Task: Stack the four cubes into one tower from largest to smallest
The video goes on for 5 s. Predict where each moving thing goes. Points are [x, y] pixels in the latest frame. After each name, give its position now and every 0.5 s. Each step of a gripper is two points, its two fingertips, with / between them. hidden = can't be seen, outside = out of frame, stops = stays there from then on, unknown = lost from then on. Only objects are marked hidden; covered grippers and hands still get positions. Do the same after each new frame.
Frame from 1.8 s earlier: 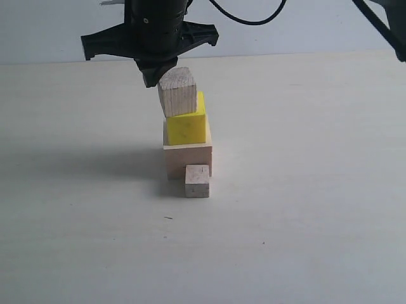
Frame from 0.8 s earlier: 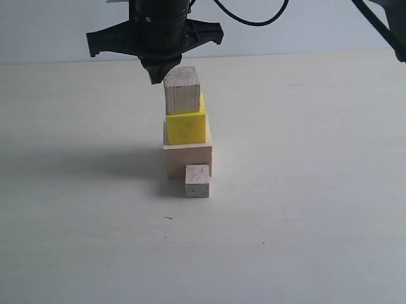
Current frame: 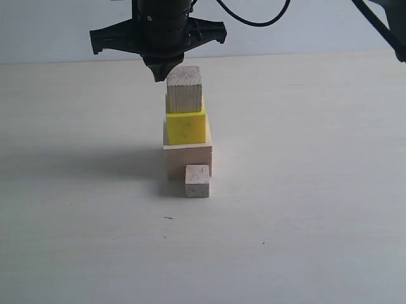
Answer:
robot's right gripper: [159, 75]/[159, 75] [154, 49]/[154, 49] outside [196, 108]/[196, 108] [199, 222]/[199, 222] [176, 244]/[177, 244] [184, 231]/[184, 231] [169, 203]/[169, 202] [303, 65]/[303, 65] [367, 125]/[367, 125] [290, 142]/[290, 142]

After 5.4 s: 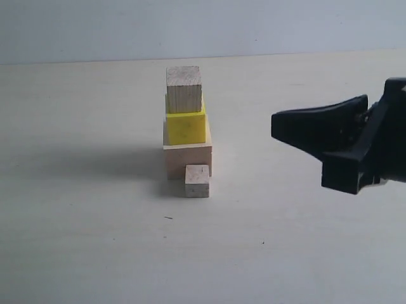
robot's right gripper: [272, 125]/[273, 125] [268, 190]/[268, 190] [256, 85]/[257, 85] [216, 163]/[216, 163] [271, 94]/[272, 94] [294, 90]/[294, 90] [322, 76]/[322, 76] [396, 19]/[396, 20] outside [286, 93]/[286, 93] [265, 178]/[265, 177]

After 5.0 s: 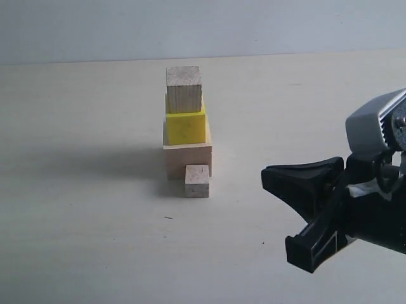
robot's right gripper: [265, 178]/[265, 177] [245, 170]/[245, 170] [231, 189]/[231, 189] [235, 192]/[235, 192] [212, 190]/[213, 190] [209, 184]/[209, 184] [197, 203]/[199, 202] [207, 198]/[210, 198] [177, 186]/[217, 184] [174, 192]/[214, 192] [169, 190]/[208, 191]

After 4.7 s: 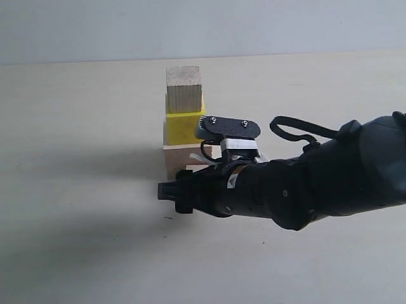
small wooden cube: [197, 181] [195, 181] [197, 180] [193, 176] [189, 172] [185, 170] [179, 169] [172, 127] [185, 70] [204, 35] [197, 44]
robot's right gripper: [174, 194]/[214, 194] [171, 196]/[210, 196] [183, 190]/[212, 191] [185, 192]/[213, 193] [179, 196]/[208, 196] [171, 174]/[200, 175] [167, 185]/[196, 185] [155, 139]/[188, 142] [161, 72]/[196, 79] [194, 25]/[232, 31] [173, 42]/[209, 49]

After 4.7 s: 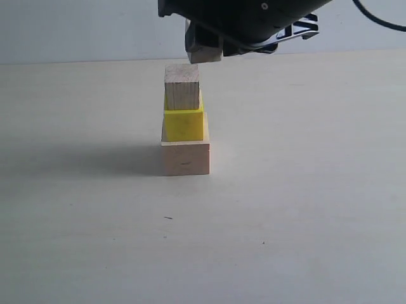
small wooden cube: [204, 41] [192, 46] [185, 50] [185, 56] [184, 59] stops
robot's right gripper: [187, 45]/[223, 50] [168, 40]/[203, 47] [168, 46]/[203, 54] [167, 58]/[201, 65] [167, 58]/[201, 65] [166, 63]/[199, 69] [166, 63]/[199, 69] [166, 63]/[199, 69] [160, 62]/[204, 71] [154, 62]/[200, 75] [153, 62]/[199, 75]

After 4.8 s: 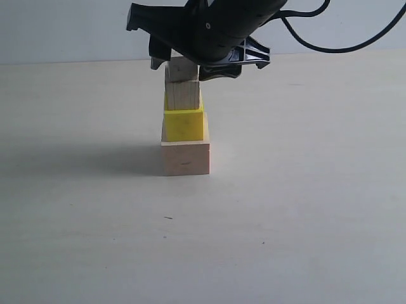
robot's right gripper: [154, 62]/[200, 75] [153, 63]/[199, 74] [152, 65]/[198, 75] [153, 68]/[199, 77] [151, 67]/[197, 75] [149, 71]/[195, 79] [208, 46]/[223, 44] [212, 89]/[212, 89] [301, 130]/[301, 130] [327, 163]/[327, 163] [331, 176]/[331, 176]

